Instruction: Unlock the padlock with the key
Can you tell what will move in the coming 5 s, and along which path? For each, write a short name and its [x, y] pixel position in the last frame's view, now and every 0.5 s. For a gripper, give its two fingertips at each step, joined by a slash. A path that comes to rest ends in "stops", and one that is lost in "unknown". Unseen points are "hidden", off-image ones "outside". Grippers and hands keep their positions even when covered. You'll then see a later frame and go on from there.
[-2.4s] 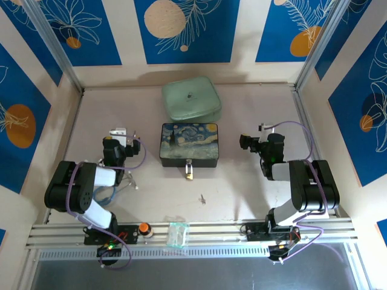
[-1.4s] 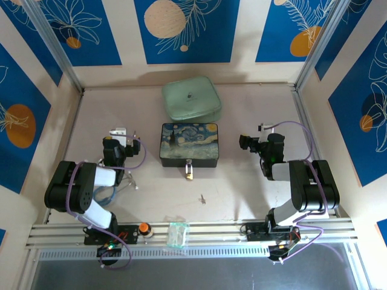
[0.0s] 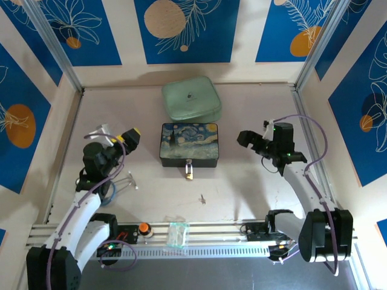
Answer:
small metal key: [203, 199] [203, 199] hidden hidden hidden [206, 185] [204, 181] [204, 176] [203, 174] [200, 172] [191, 166]
robot's left gripper: [122, 137]/[136, 130] [158, 160]/[174, 156] [170, 178]/[188, 176] [158, 179]/[175, 174] [155, 180]/[172, 173] [170, 174]/[179, 172] [192, 166]/[199, 167] [201, 168]/[205, 169] [201, 169]/[203, 169] [199, 164]/[199, 164] [177, 152]/[177, 152]
robot's right gripper: [240, 137]/[255, 144] [206, 182]/[221, 177] [199, 202]/[212, 196] [200, 200]/[209, 197] [204, 197]/[204, 197] [207, 195]/[207, 195] [206, 182]/[206, 182] [203, 177]/[203, 177] [204, 173]/[204, 173] [201, 170]/[206, 171] [194, 154]/[197, 162]

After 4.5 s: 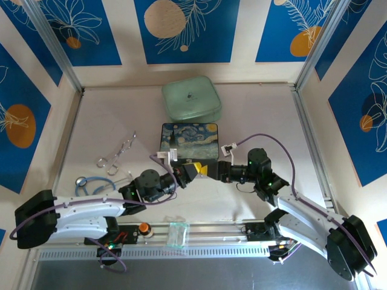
small metal key: [200, 172] [191, 166] [183, 160] [177, 156] [177, 156] [177, 156] [176, 156] [175, 157] [176, 158] [178, 158] [184, 159]
robot's left gripper: [199, 165]/[199, 165] [177, 152]/[177, 152] [176, 152]/[176, 152] [173, 151]/[174, 150] [174, 151]/[174, 151] [174, 151]/[174, 151] [173, 151]/[173, 151] [173, 151]/[173, 151] [173, 151]/[173, 151] [175, 152]/[175, 152] [168, 155]/[172, 146]
robot's right gripper: [201, 170]/[206, 171] [195, 154]/[197, 162] [186, 151]/[185, 158] [181, 152]/[181, 157] [180, 153]/[179, 156] [178, 153]/[177, 155] [177, 154]/[177, 155] [178, 154]/[178, 155] [178, 155]/[178, 155] [180, 157]/[180, 157] [188, 157]/[188, 157]

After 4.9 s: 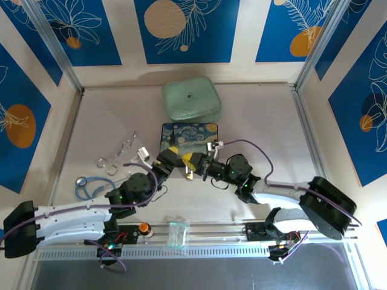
small metal key: [180, 158] [197, 163] [203, 168] [208, 172] [209, 172] [209, 174] [209, 179] [209, 182] [206, 180] [204, 178] [204, 176]
brass padlock: [189, 173] [189, 173] [189, 173] [189, 173] hidden hidden hidden hidden [197, 171] stops
robot's left gripper: [172, 155]/[175, 148] [157, 158]/[171, 152] [169, 169]/[186, 170] [179, 173]/[193, 175] [183, 173]/[193, 175] [188, 173]/[195, 174] [191, 173]/[196, 174] [194, 174]/[196, 174] [198, 174]/[198, 174] [198, 173]/[198, 173] [198, 171]/[199, 171]
robot's right gripper: [184, 157]/[184, 157] [201, 164]/[201, 164] [207, 168]/[207, 168] [210, 172]/[210, 172] [211, 172]/[211, 172] [211, 175]/[211, 175] [211, 181]/[211, 181] [211, 182]/[211, 182] [207, 179]/[207, 179] [209, 176]/[209, 176] [210, 174]/[210, 174]

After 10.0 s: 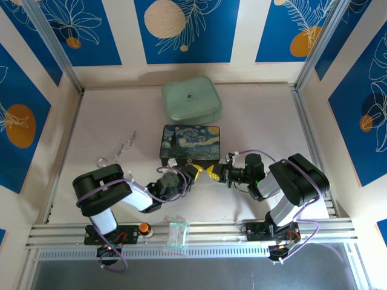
small metal key: [205, 170] [205, 170] [207, 170] [211, 168] [212, 167] [211, 166] [211, 167] [213, 170] [217, 169] [216, 176] [218, 176]
brass padlock: [197, 168] [197, 168] [199, 167] [203, 165] [205, 164] [204, 162] [204, 163] [207, 166] [209, 170] stops
Starry Night tin box: [190, 147] [190, 147] [191, 146] [194, 146] [196, 146] [196, 145] [196, 145] [198, 147] [203, 150] stops
robot's left gripper: [199, 169]/[199, 168] [199, 169]/[199, 168] [201, 167]/[201, 167] [206, 166]/[206, 166] [207, 166]/[207, 165] [206, 164]/[206, 163] [206, 165]/[207, 164] [208, 168]/[208, 167] [211, 173]/[211, 172] stops
robot's right gripper: [207, 170]/[207, 170] [207, 170]/[207, 170] [208, 170]/[208, 170] [214, 168]/[214, 168] [215, 167]/[215, 167] [213, 166]/[213, 166] [212, 169]/[212, 169] [216, 171]/[216, 171] [219, 167]/[219, 167] [218, 179]/[218, 179] [216, 185]/[216, 185]

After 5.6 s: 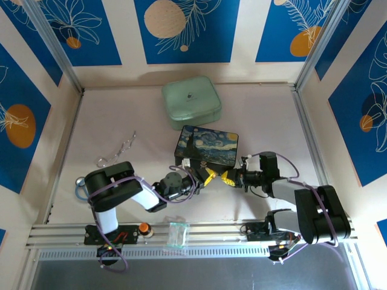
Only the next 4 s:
small metal key: [220, 175] [219, 182] [221, 187] [221, 191] [213, 204] [199, 202] hidden hidden hidden
brass padlock: [211, 172] [209, 174] [204, 176] [200, 177] stops
robot's left gripper: [212, 174]/[212, 173] [210, 177]/[211, 177] [207, 178]/[208, 176] [195, 183]/[198, 178] [183, 181]/[193, 173] [170, 179]/[183, 171] [168, 179]/[182, 173] [162, 179]/[175, 172] [155, 181]/[169, 174]
robot's right gripper: [222, 177]/[222, 177] [221, 184]/[221, 184] [221, 188]/[221, 188] [223, 188]/[223, 188] [215, 204]/[215, 204] [196, 200]/[196, 200] [195, 200]/[201, 200] [192, 203]/[201, 201] [190, 202]/[198, 199]

